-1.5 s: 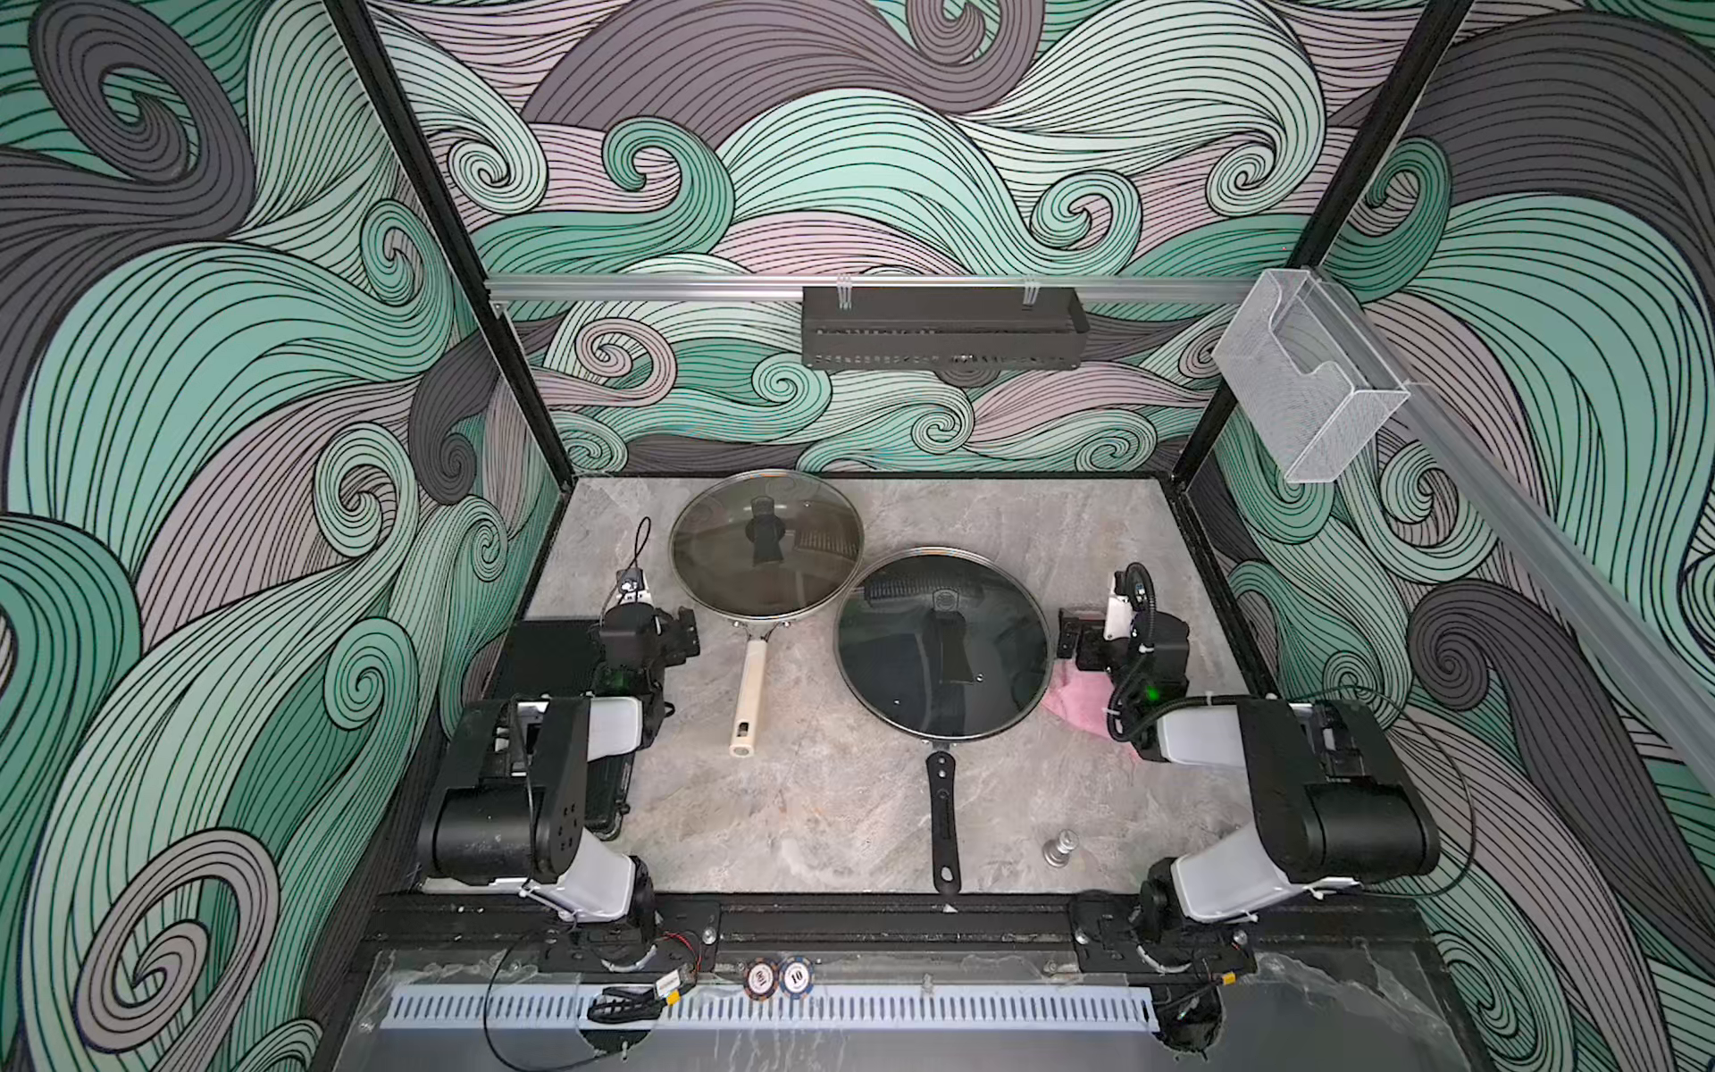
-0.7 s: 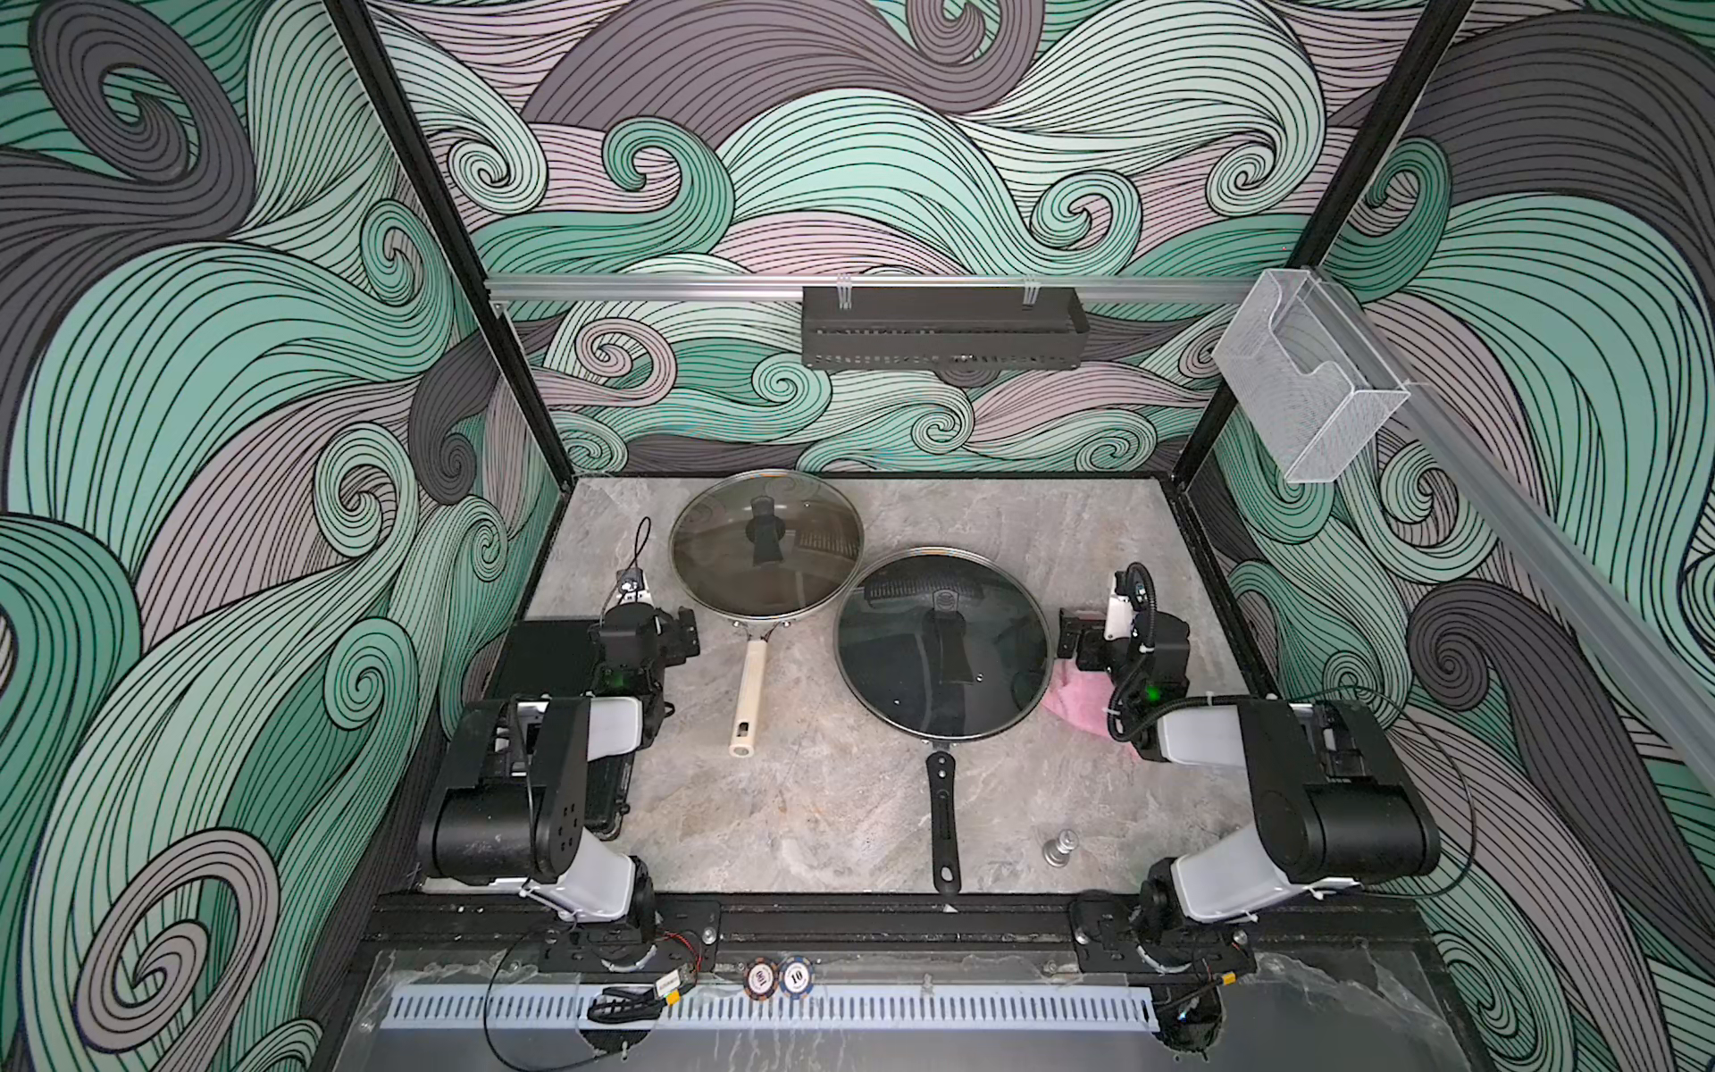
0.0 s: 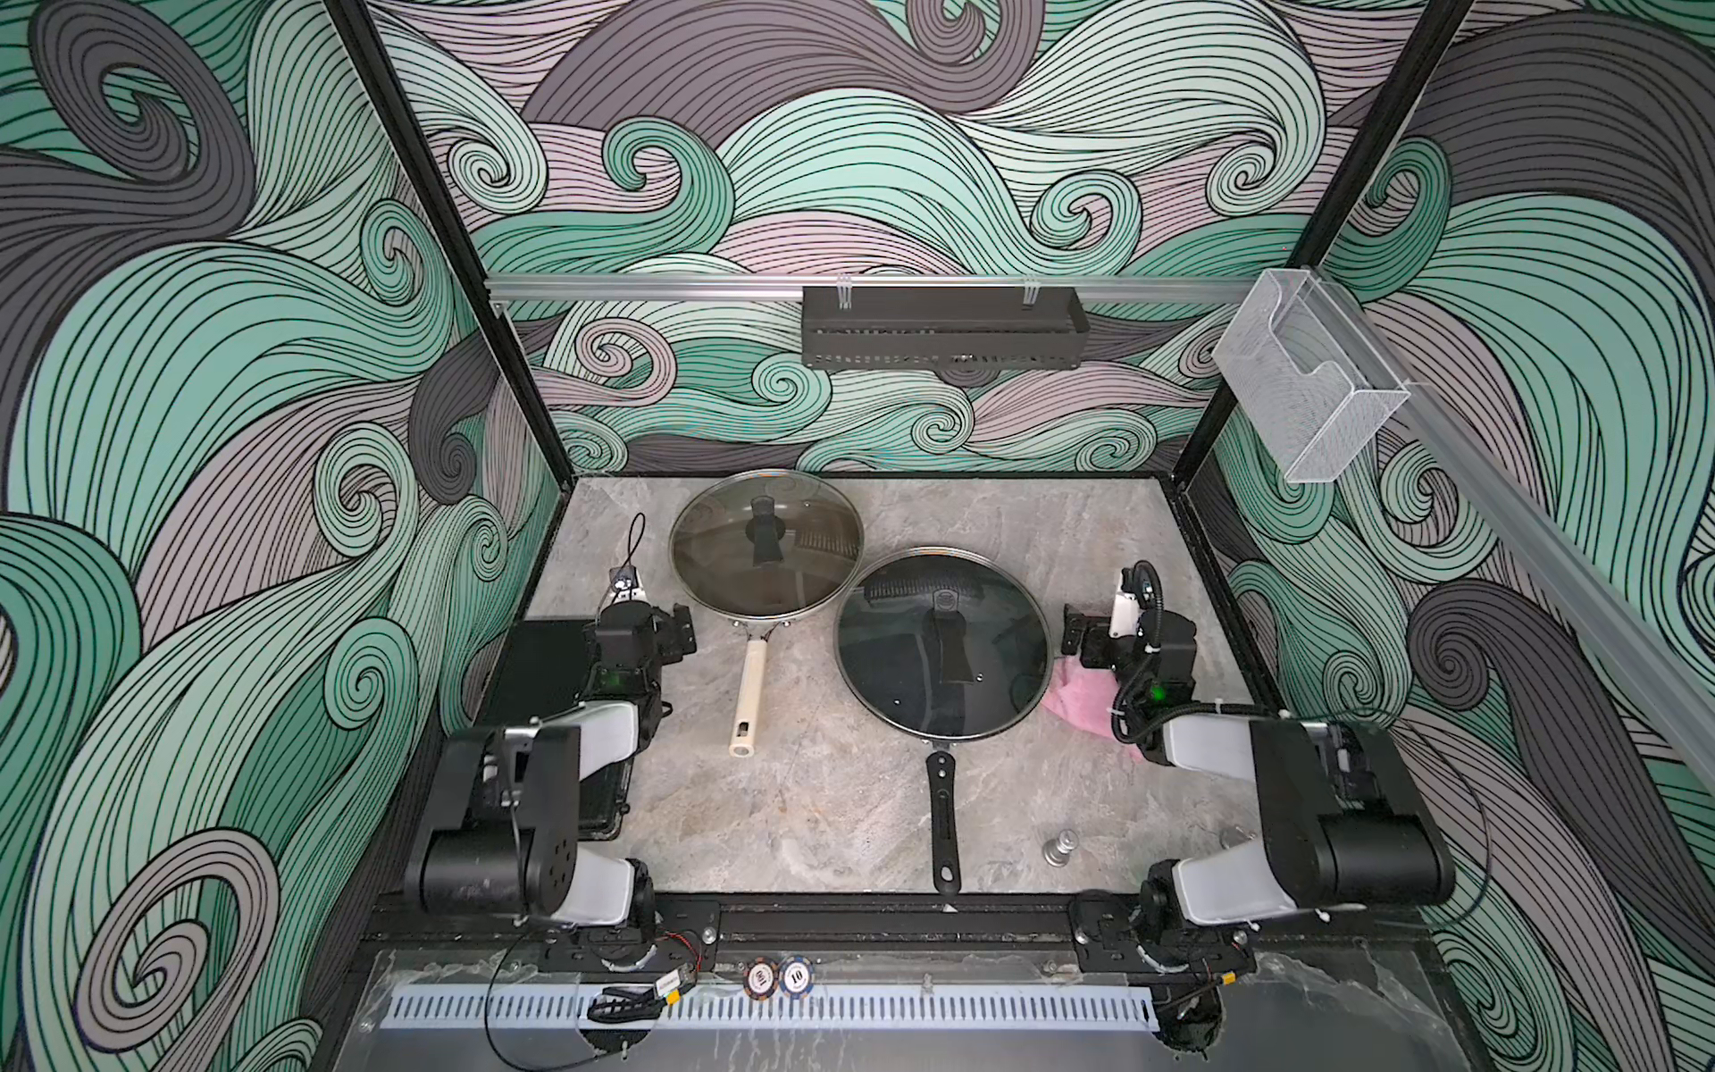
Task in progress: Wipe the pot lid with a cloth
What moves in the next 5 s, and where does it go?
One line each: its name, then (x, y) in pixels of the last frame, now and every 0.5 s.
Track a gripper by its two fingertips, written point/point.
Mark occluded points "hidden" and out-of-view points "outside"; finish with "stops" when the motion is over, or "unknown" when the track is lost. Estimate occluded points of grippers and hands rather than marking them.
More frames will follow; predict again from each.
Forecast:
glass pot lid: (766, 541) (766, 541) (766, 541) (766, 541) (766, 541) (766, 541) (762, 540) (758, 539) (778, 515) (809, 491) (835, 471)
pink cloth: (1093, 686) (1093, 686) (1093, 686) (1093, 686) (1093, 686) (1093, 686) (1093, 686) (1093, 686) (1093, 686) (1083, 656) (1057, 579)
robot's left gripper: (612, 619)/(674, 608) (582, 529)/(648, 497) (704, 515)/(770, 506) (745, 528)/(793, 530) (749, 551)/(781, 549) (755, 548)/(775, 546) (755, 548)/(774, 546) (742, 536)/(762, 534) (743, 537)/(764, 534) (774, 508)/(793, 503) (797, 502)/(811, 495)
robot's right gripper: (1070, 612)/(1132, 613) (1121, 558)/(1182, 583) (1007, 552)/(1056, 562) (967, 567)/(1017, 571) (959, 576)/(1008, 578) (958, 581)/(1011, 580) (969, 590)/(1025, 590) (976, 588)/(1034, 588) (1070, 601)/(1130, 622) (1082, 669)/(1124, 684) (1109, 640)/(1110, 640)

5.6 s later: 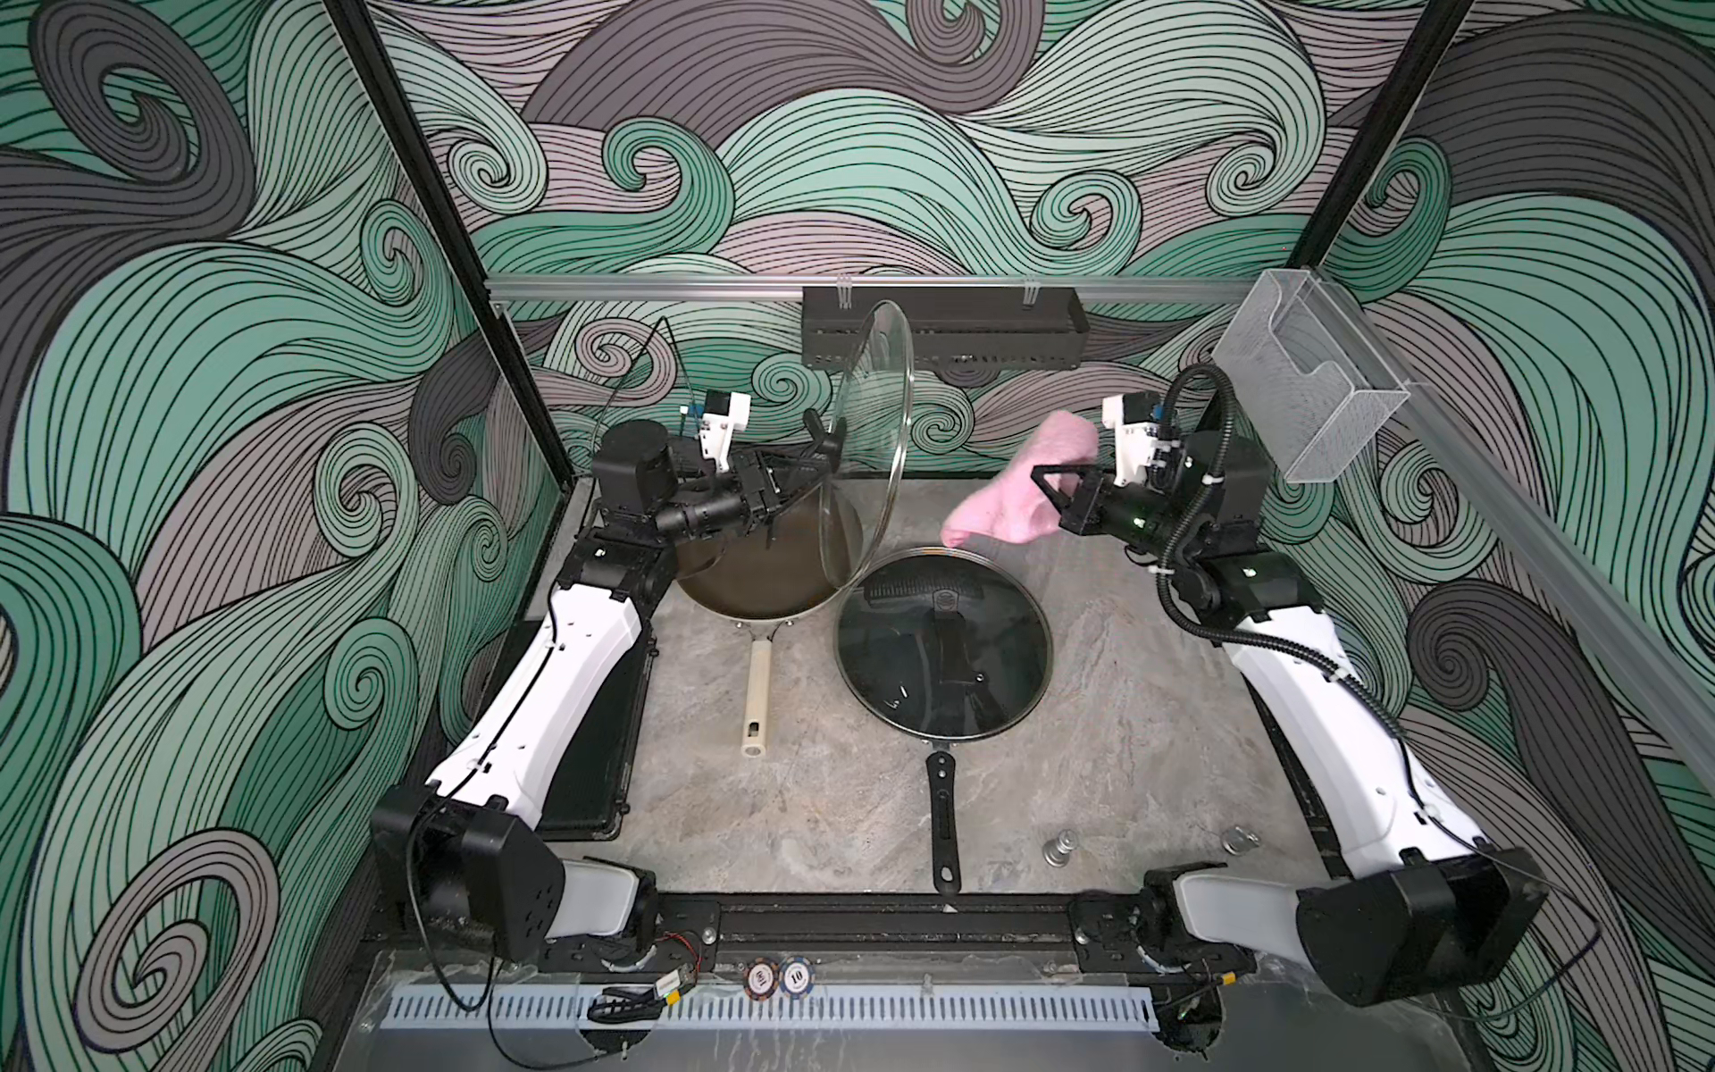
glass pot lid: (866, 448) (901, 467) (913, 478) (910, 451) (908, 391) (905, 386) (902, 391) (898, 409) (895, 419) (893, 427) (890, 434)
pink cloth: (1026, 488) (947, 429) (959, 411) (955, 420) (938, 453) (933, 441) (925, 433) (911, 432) (908, 425) (908, 418) (908, 410)
robot's left gripper: (822, 477)/(828, 469) (862, 496)/(865, 488) (870, 509)/(874, 502) (875, 484)/(878, 475) (874, 428)/(874, 418) (878, 414)/(874, 403) (875, 436)/(872, 423) (865, 449)/(864, 437) (857, 449)/(859, 438) (848, 470)/(852, 459) (849, 472)/(851, 460)
robot's right gripper: (1040, 477)/(1040, 477) (947, 410)/(947, 410) (940, 398)/(940, 398) (939, 413)/(939, 413) (927, 455)/(927, 455) (907, 445)/(907, 445) (898, 395)/(898, 394) (893, 407)/(893, 407) (897, 460)/(897, 460) (908, 385)/(908, 385) (893, 377)/(893, 377)

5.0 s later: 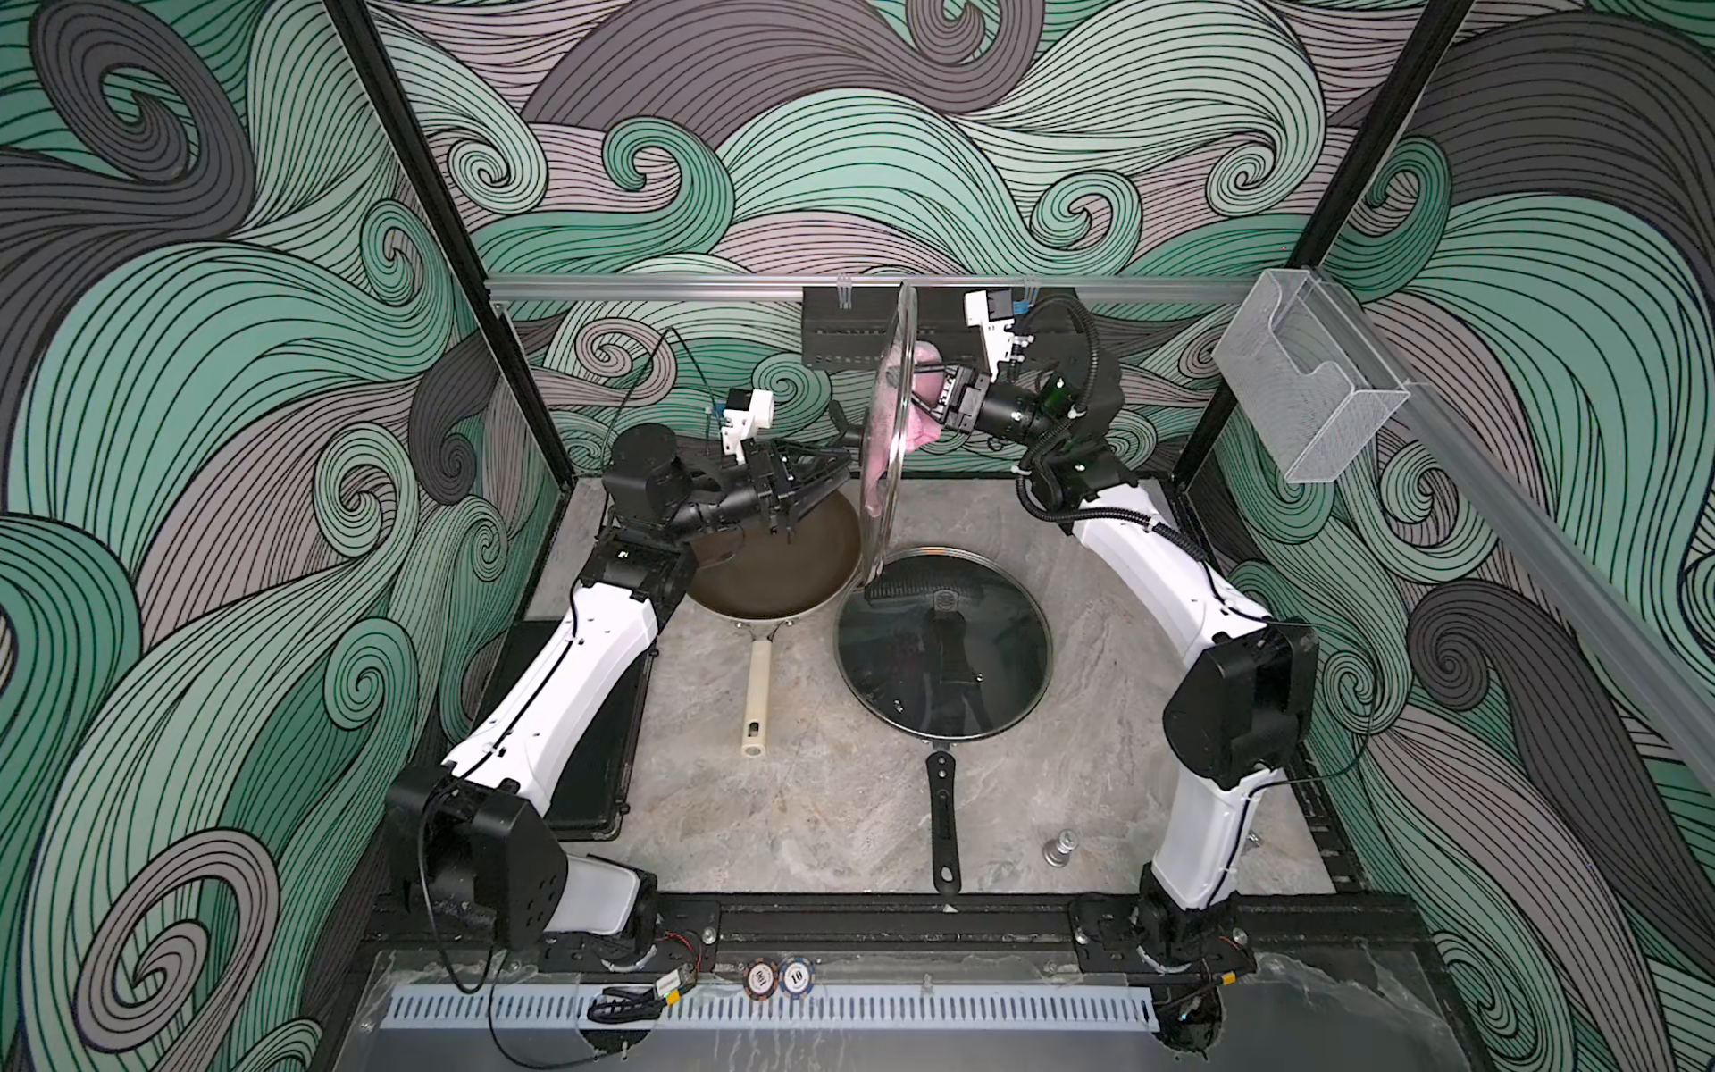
glass pot lid: (890, 434) (892, 439) (894, 443) (887, 469) (842, 480) (819, 512) (813, 543) (840, 573) (860, 602) (856, 612) (845, 597)
pink cloth: (908, 410) (912, 403) (915, 397) (914, 407) (958, 466) (948, 507) (897, 547) (887, 544) (876, 535) (860, 548) (880, 537)
robot's left gripper: (849, 472)/(851, 460) (854, 426)/(853, 415) (857, 469)/(858, 459) (842, 496)/(847, 486) (800, 485)/(815, 477) (771, 524)/(793, 523) (785, 541)/(806, 546) (801, 561)/(819, 572) (819, 584)/(834, 600) (816, 592)/(831, 608) (804, 583)/(820, 599)
robot's right gripper: (893, 377)/(893, 377) (892, 432)/(892, 432) (898, 372)/(898, 372) (912, 389)/(912, 389) (986, 438)/(986, 438) (950, 473)/(950, 473) (877, 489)/(877, 489) (862, 484)/(862, 484) (834, 485)/(834, 485) (801, 510)/(801, 510) (863, 479)/(863, 479)

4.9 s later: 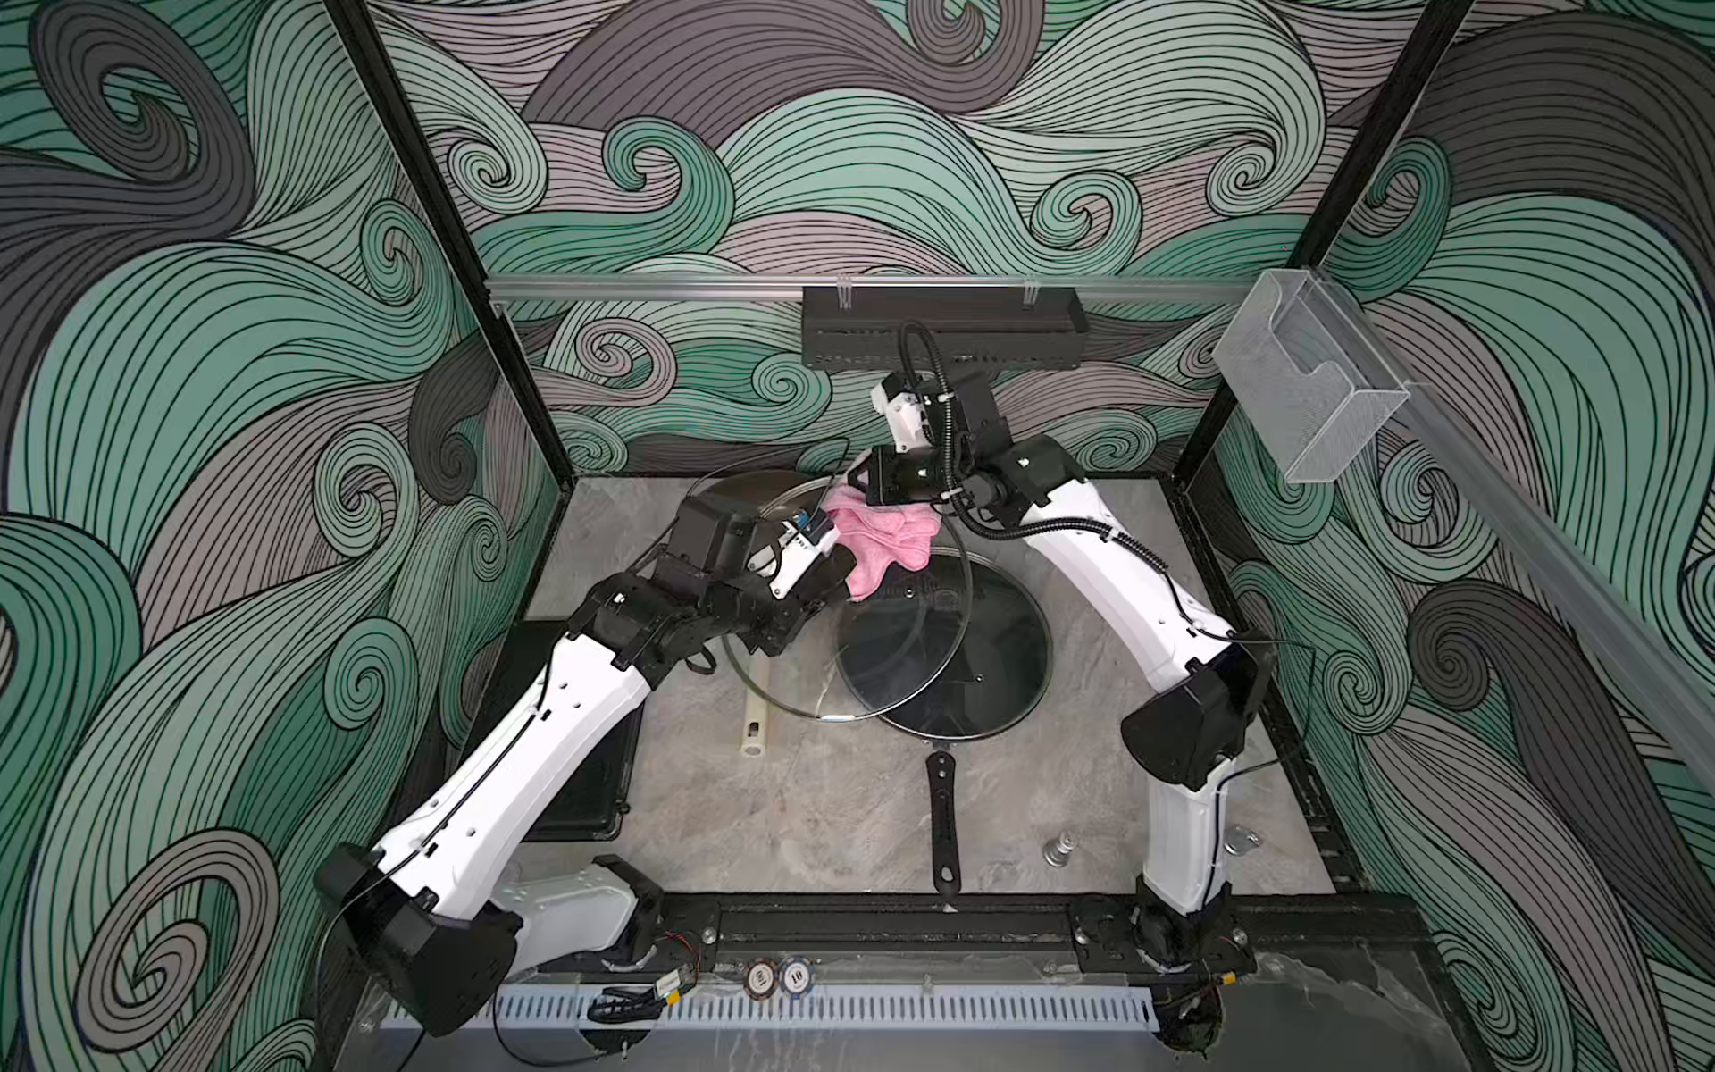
glass pot lid: (847, 600) (833, 573) (819, 544) (806, 513) (797, 505) (804, 512) (831, 542) (865, 594) (880, 627) (885, 629) (888, 599)
pink cloth: (879, 536) (888, 547) (888, 556) (861, 562) (834, 580) (847, 566) (884, 539) (895, 547) (887, 559) (885, 560) (921, 544)
robot's left gripper: (807, 584)/(823, 601) (797, 557)/(817, 569) (787, 542)/(809, 546) (776, 525)/(797, 514) (767, 522)/(785, 507) (777, 525)/(798, 513) (799, 542)/(822, 542) (825, 576)/(842, 592) (846, 600)/(857, 621) (849, 597)/(860, 617) (848, 579)/(864, 596)
robot's right gripper: (855, 482)/(855, 482) (893, 480)/(893, 480) (883, 508)/(883, 508) (837, 530)/(837, 530) (801, 555)/(801, 555) (839, 523)/(839, 523) (872, 473)/(872, 473) (851, 493)/(852, 493) (805, 541)/(805, 541) (818, 531)/(818, 531) (904, 499)/(904, 499)

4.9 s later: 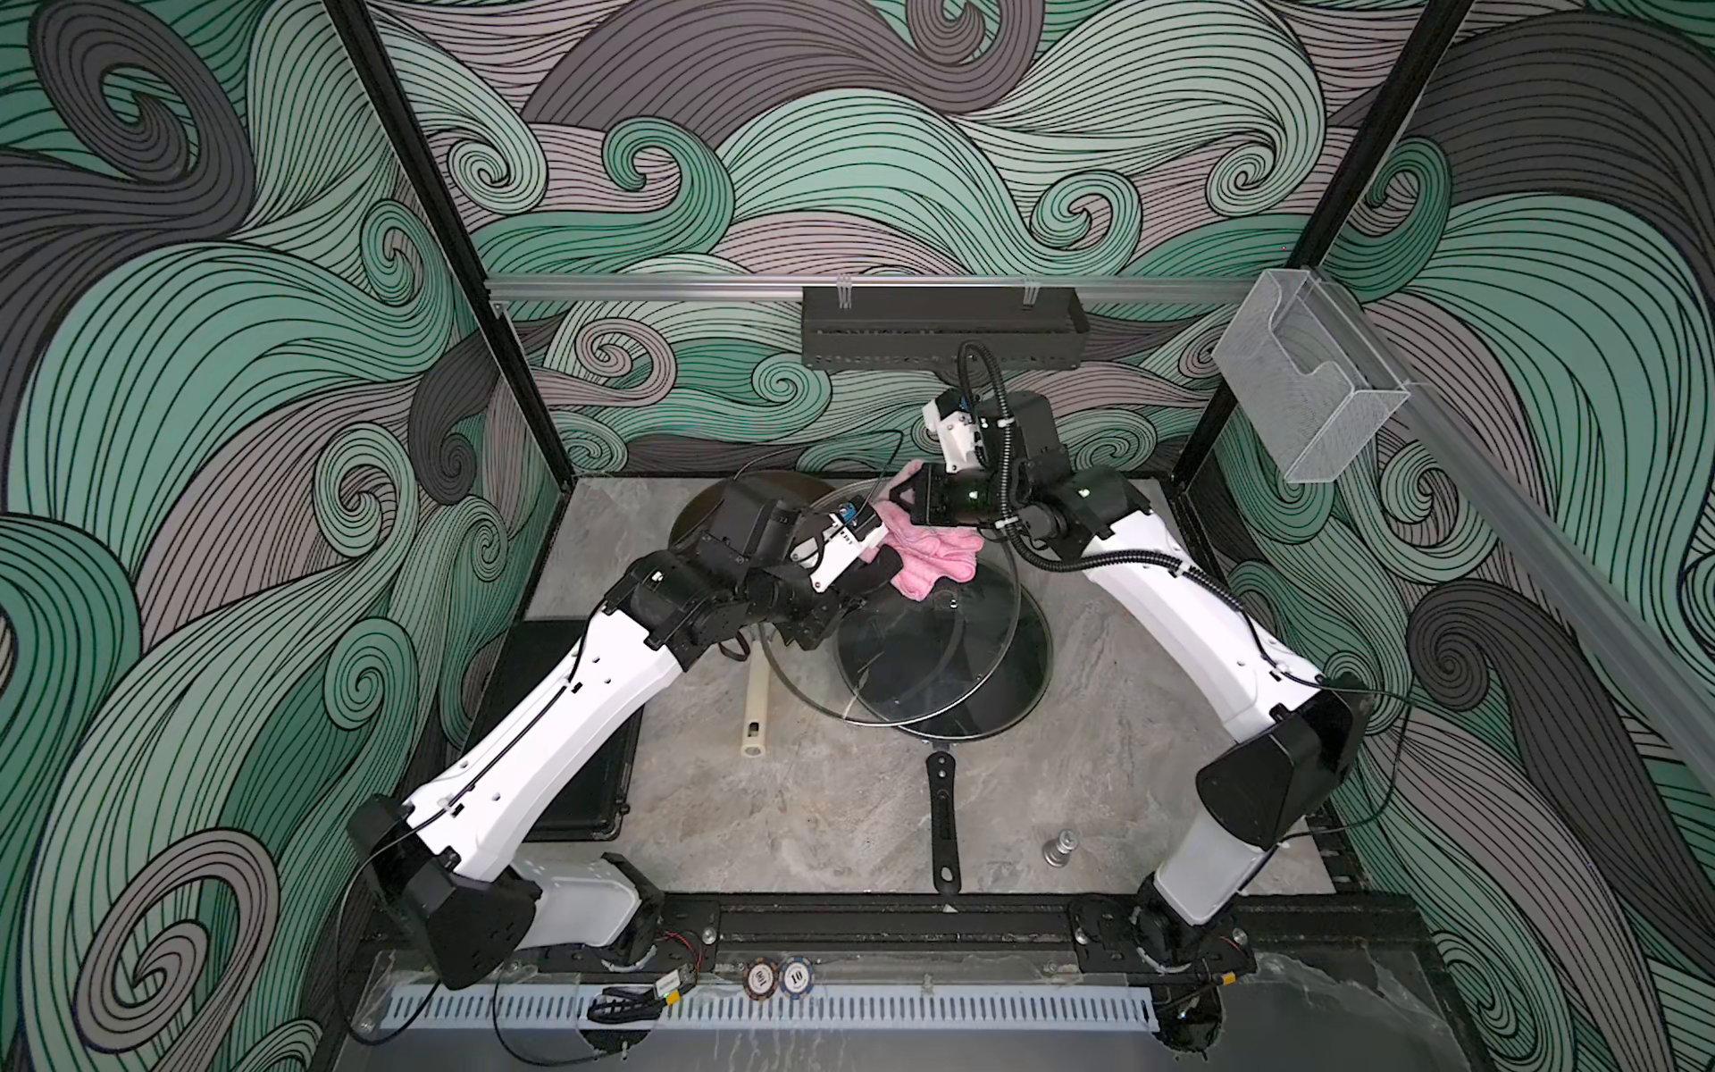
glass pot lid: (890, 606) (876, 557) (842, 510) (805, 495) (779, 482) (772, 480) (791, 482) (816, 480) (817, 490) (817, 511) (837, 535)
pink cloth: (922, 544) (916, 544) (885, 536) (855, 551) (820, 570) (805, 572) (826, 567) (839, 562) (861, 546) (874, 524) (884, 515)
robot's left gripper: (850, 581)/(864, 599) (838, 549)/(860, 554) (817, 517)/(838, 506) (789, 521)/(803, 502) (770, 505)/(780, 483) (766, 503)/(772, 480) (782, 506)/(791, 485) (798, 492)/(813, 474) (793, 501)/(813, 488) (793, 515)/(817, 510) (811, 533)/(835, 534)
robot's right gripper: (897, 499)/(897, 499) (929, 506)/(930, 506) (895, 504)/(895, 504) (852, 516)/(852, 516) (806, 556)/(806, 556) (794, 534)/(794, 534) (825, 519)/(826, 519) (852, 505)/(852, 505) (871, 496)/(871, 496) (896, 468)/(897, 468) (889, 469)/(889, 469)

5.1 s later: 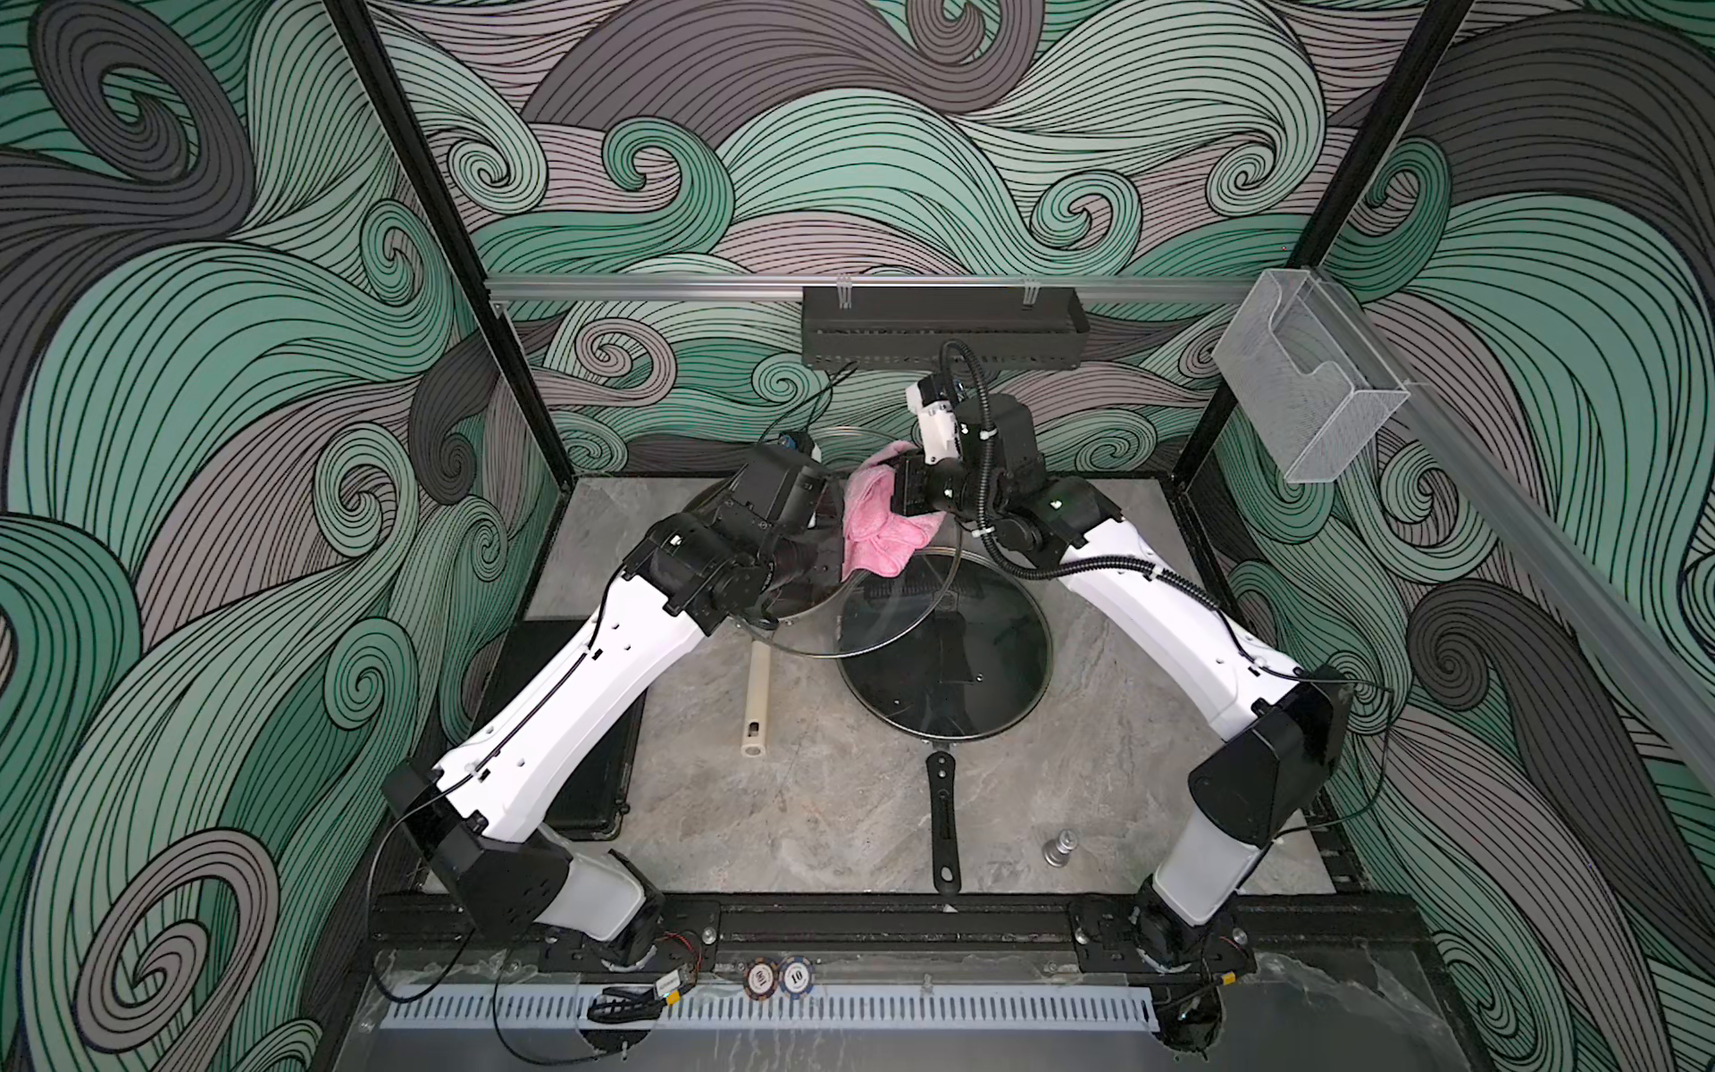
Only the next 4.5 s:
glass pot lid: (844, 541) (866, 552) (884, 552) (819, 535) (787, 533) (776, 541) stops
pink cloth: (887, 515) (906, 531) (925, 525) (1072, 525) (1123, 568) (1109, 639) (1104, 667) stops
robot's left gripper: (816, 537)/(840, 539) (838, 547)/(861, 550) (852, 541)/(874, 547) (793, 514)/(816, 517) (750, 530)/(771, 533) (756, 535)/(775, 537) (753, 530)/(773, 531) (729, 524)/(748, 524) (741, 530)/(760, 529) (751, 528)/(769, 528)
robot's right gripper: (887, 471)/(887, 471) (909, 482)/(909, 482) (937, 478)/(937, 478) (1038, 496)/(1038, 496) (1152, 582)/(1153, 582) (1123, 638)/(1123, 638) (1108, 640)/(1108, 640) (1105, 639)/(1105, 639) (1103, 649)/(1103, 649) (1090, 645)/(1151, 667)

